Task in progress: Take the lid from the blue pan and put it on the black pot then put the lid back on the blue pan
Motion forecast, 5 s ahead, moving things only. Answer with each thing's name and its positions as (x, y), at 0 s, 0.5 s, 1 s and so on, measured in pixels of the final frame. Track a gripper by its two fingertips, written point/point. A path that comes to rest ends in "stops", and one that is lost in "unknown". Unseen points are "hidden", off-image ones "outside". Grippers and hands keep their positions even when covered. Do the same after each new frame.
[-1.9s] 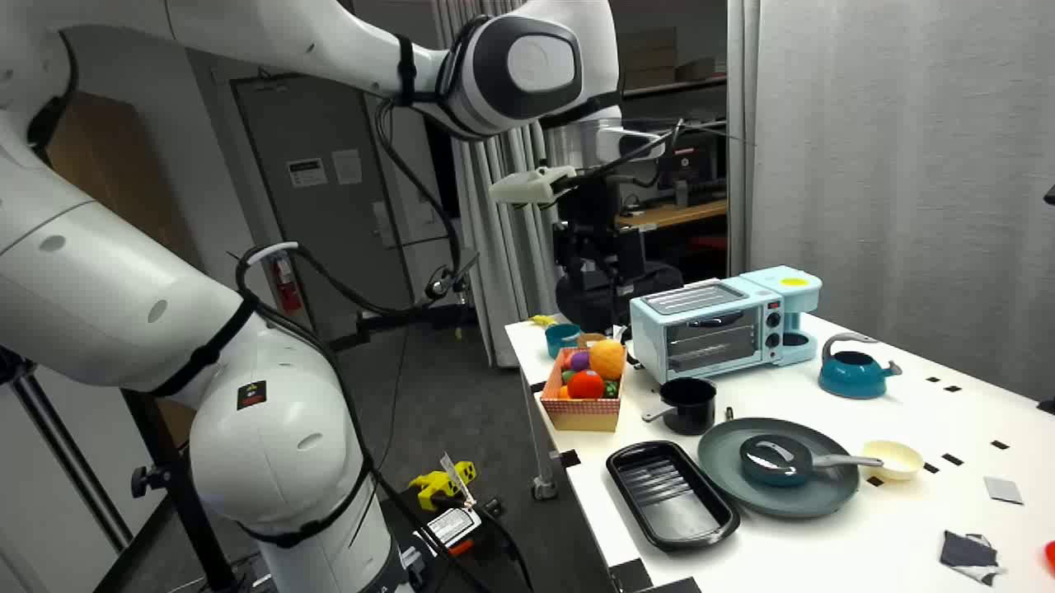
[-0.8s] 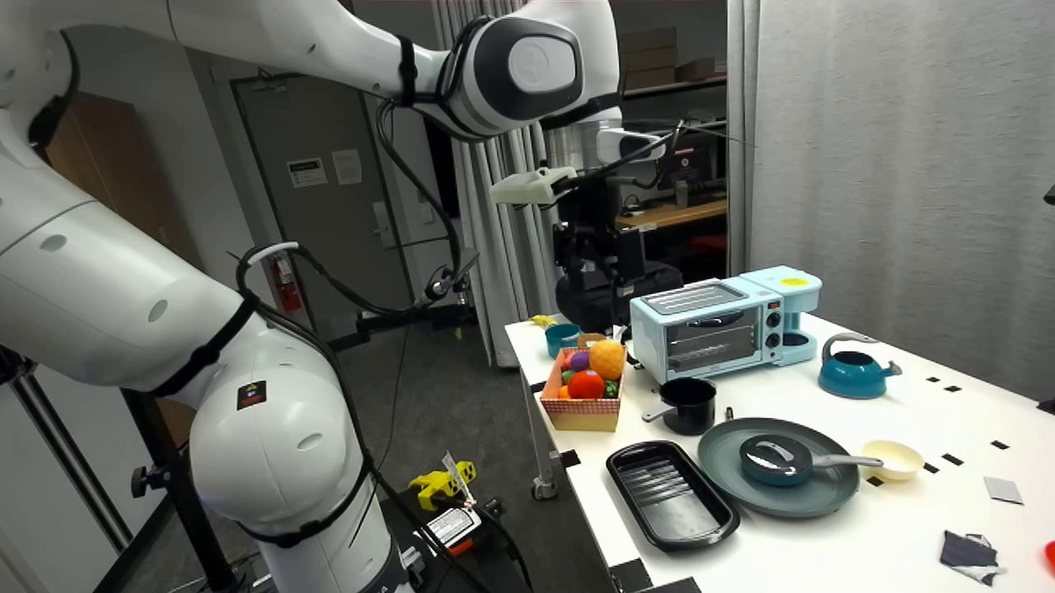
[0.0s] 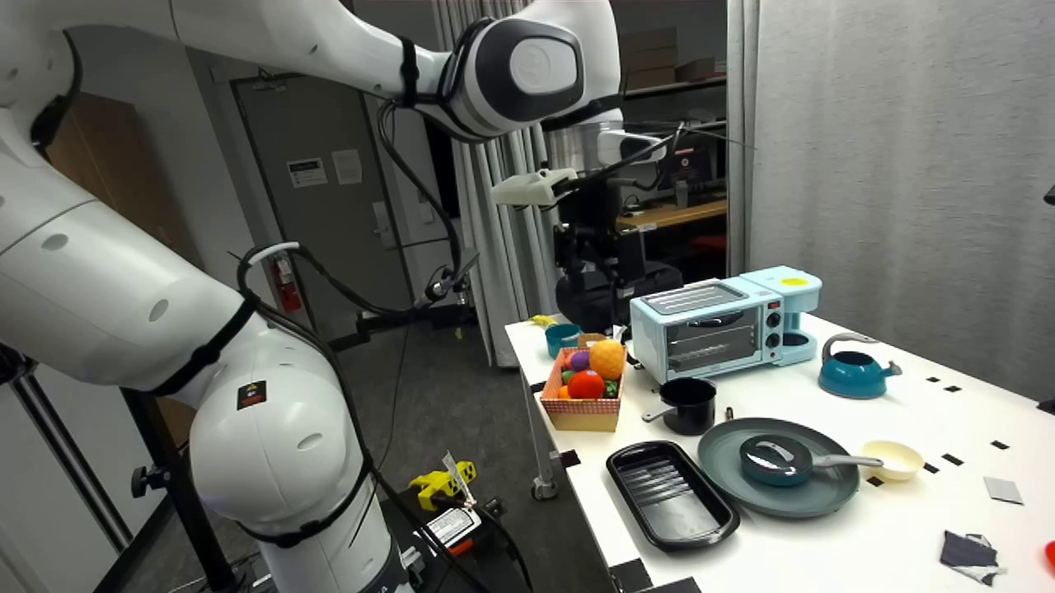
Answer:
gripper: (623, 314)/(583, 300) (662, 334)/(623, 316) (705, 361)/(666, 340) (704, 362)/(666, 341) (704, 364)/(665, 343) (706, 376)/(669, 352) (723, 391)/(692, 365) (742, 405)/(719, 378) (757, 410)/(744, 381) (776, 414)/(775, 385) (788, 420)/(794, 391)

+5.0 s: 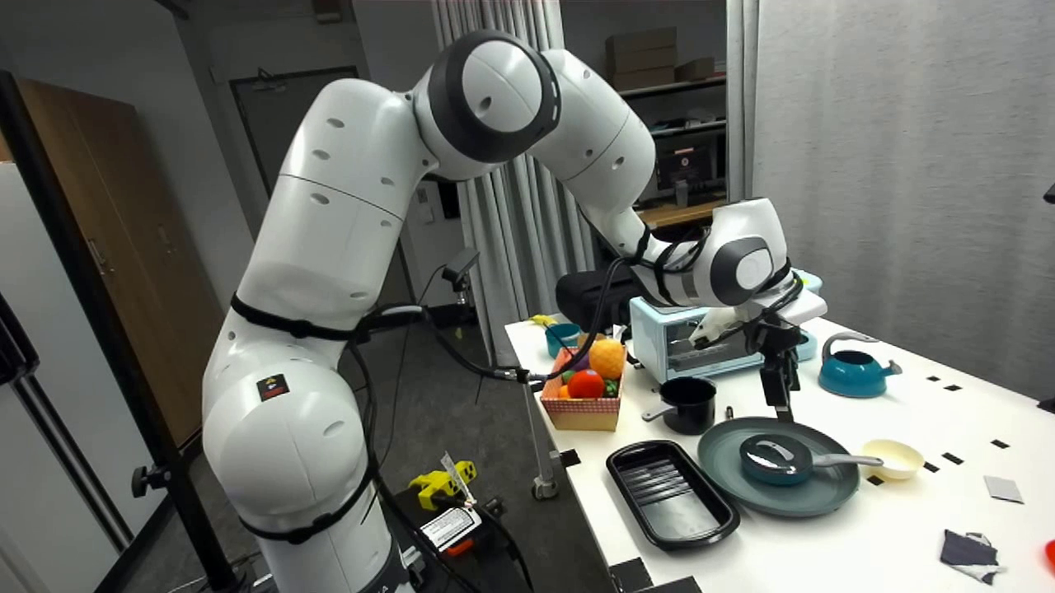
glass lid: (775, 455) (775, 455) (775, 455) (775, 455) (775, 455) (775, 455) (775, 455) (778, 453) (782, 451) (785, 448) (761, 420)
gripper: (788, 420)/(794, 391) (780, 422)/(788, 393) (785, 428)/(793, 399) (790, 438)/(798, 408) (777, 445)/(783, 417) (762, 451)/(768, 424) (765, 456)/(771, 429) (777, 459)/(781, 439) (788, 450)/(789, 445) (789, 444)/(789, 440) (776, 407)/(775, 403)

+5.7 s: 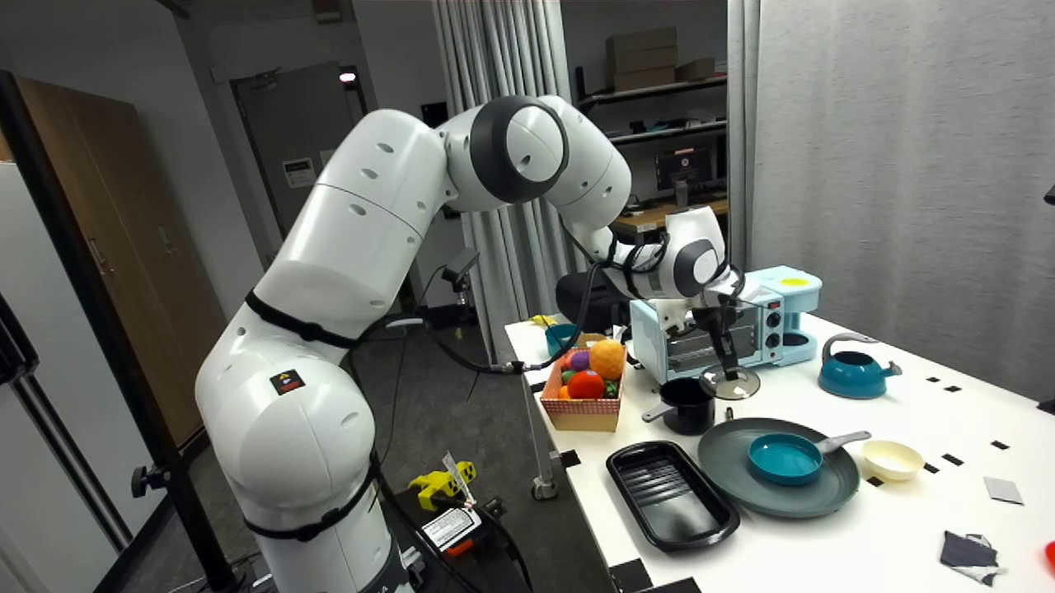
glass lid: (729, 382) (710, 385) (692, 388) stops
gripper: (733, 378)/(732, 374) (704, 376)/(702, 373) (682, 380)/(680, 377) (682, 387)/(680, 384) (690, 389)/(685, 384) (697, 393)/(685, 377) (709, 392)/(693, 374) (715, 388)/(700, 369) (713, 383)/(697, 365) (703, 385)/(687, 367) (696, 391)/(680, 373)

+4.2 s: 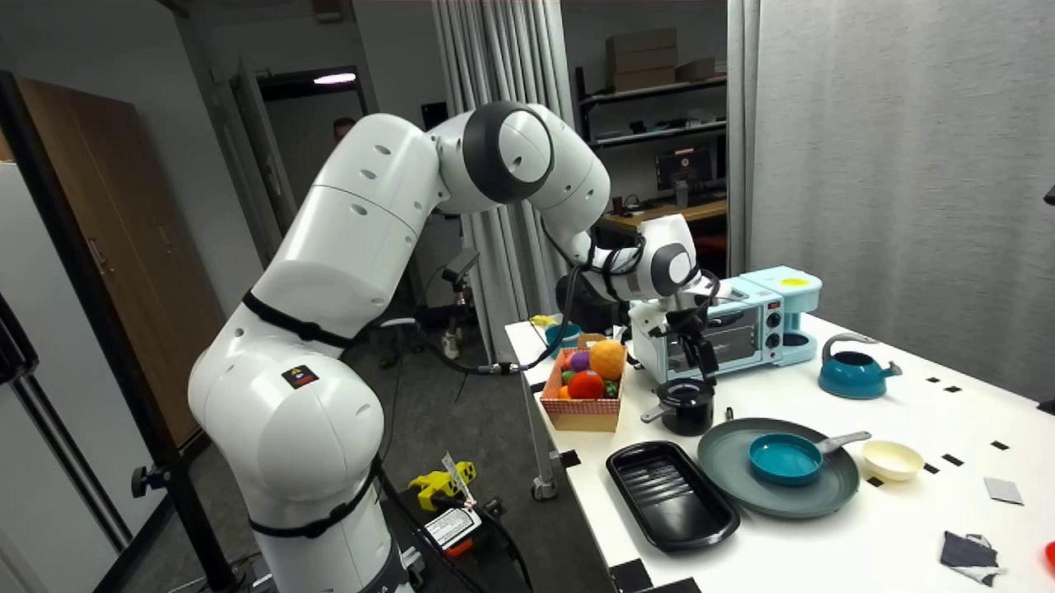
glass lid: (686, 392) (686, 392) (686, 392) (686, 392) (689, 395) (715, 396) (750, 400) (774, 413) (780, 431) (785, 445) (786, 449)
gripper: (711, 383)/(695, 365) (699, 388)/(682, 370) (695, 395)/(678, 377) (691, 396)/(681, 386) (692, 393)/(689, 390) (715, 394)/(712, 390) (751, 396)/(747, 392) (780, 414)/(776, 410) (777, 437)/(774, 433) (794, 441)/(787, 435) (809, 441)/(790, 422)

